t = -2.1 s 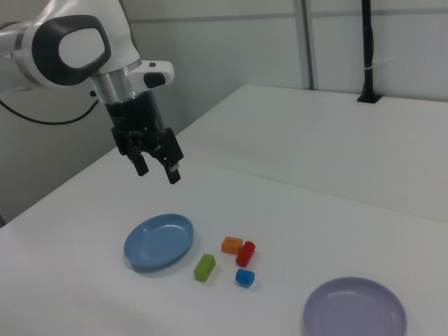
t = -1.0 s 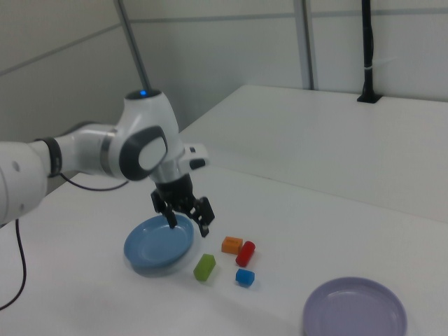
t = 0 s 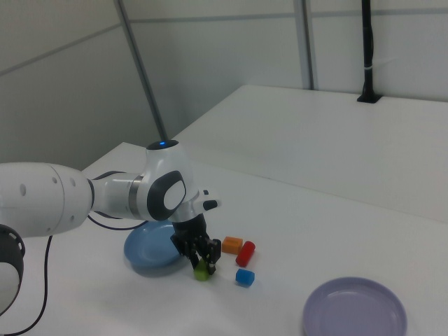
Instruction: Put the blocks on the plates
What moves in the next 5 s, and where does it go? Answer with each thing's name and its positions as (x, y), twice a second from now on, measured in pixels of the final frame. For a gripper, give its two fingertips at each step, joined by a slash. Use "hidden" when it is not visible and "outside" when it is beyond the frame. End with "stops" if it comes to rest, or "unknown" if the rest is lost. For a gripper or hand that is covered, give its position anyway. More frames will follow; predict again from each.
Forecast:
green block: (204, 267) (205, 250) (189, 245) (167, 244) (145, 242) (141, 243) stops
orange block: (232, 245) (232, 245) (232, 245) (232, 245) (232, 245) (232, 245) (235, 247) (240, 251) (234, 249) (208, 235) (183, 221)
red cylinder block: (246, 253) (246, 253) (246, 253) (246, 253) (246, 253) (246, 253) (250, 256) (259, 259) (271, 264) (290, 272) (309, 279)
gripper: (213, 272)/(198, 268) (213, 261)/(203, 259) (178, 233)/(169, 231) (146, 244)/(137, 242) (147, 243)/(135, 242) (177, 234)/(154, 226) (201, 242)/(197, 221) (220, 263)/(227, 240) (242, 258)/(246, 247) (231, 249)/(230, 240) (188, 220)/(182, 214)

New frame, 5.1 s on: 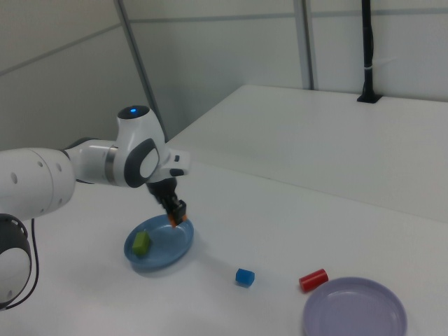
orange block: (177, 218) (168, 228) (160, 237) (155, 243) (155, 243) (155, 243) (155, 243) (155, 243) (155, 243) (155, 243) hidden
blue block: (245, 277) (245, 277) (245, 277) (245, 277) (245, 277) (245, 277) (245, 277) (265, 279) (299, 283) (334, 287) (352, 297)
gripper: (179, 223)/(172, 218) (162, 237)/(152, 235) (162, 244)/(148, 243) (179, 230)/(152, 228) (218, 238)/(190, 234) (252, 264)/(221, 260) (257, 281)/(230, 276) (255, 284)/(240, 281) (278, 273)/(265, 271) (350, 294)/(334, 288) (358, 309)/(346, 297)

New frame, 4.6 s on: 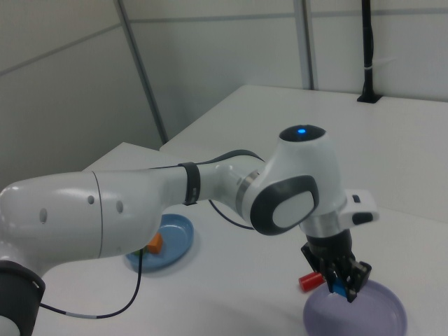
blue block: (342, 288) (354, 300) (367, 312) (370, 314) (370, 314) (370, 314) (370, 314) (370, 314) (374, 316) (385, 319) (396, 322)
red cylinder block: (313, 281) (314, 283) (315, 284) (318, 281) (322, 276) (324, 272) (326, 272) (327, 272) (327, 269) (326, 265) (326, 260)
gripper: (352, 298)/(336, 290) (361, 312)/(351, 299) (364, 325)/(353, 303) (338, 300)/(324, 276) (305, 285)/(292, 265) (311, 285)/(302, 270) (327, 264)/(303, 245) (355, 259)/(320, 254) (333, 279)/(307, 276) (330, 282)/(316, 280) (332, 274)/(318, 272)

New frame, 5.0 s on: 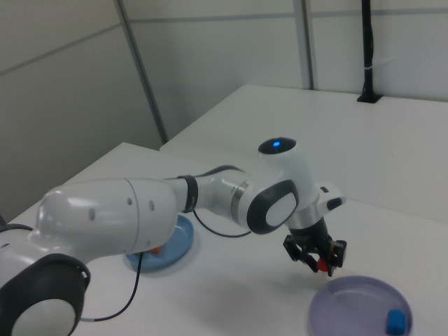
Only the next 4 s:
red cylinder block: (326, 260) (340, 294) (347, 315) (343, 321) (341, 325) stops
gripper: (332, 274)/(318, 272) (356, 302)/(340, 298) (346, 327)/(330, 319) (339, 300)/(307, 281) (246, 219)/(218, 204) (196, 188)/(168, 177) (195, 186)/(167, 178) (202, 186)/(174, 177) (207, 190)/(179, 180)

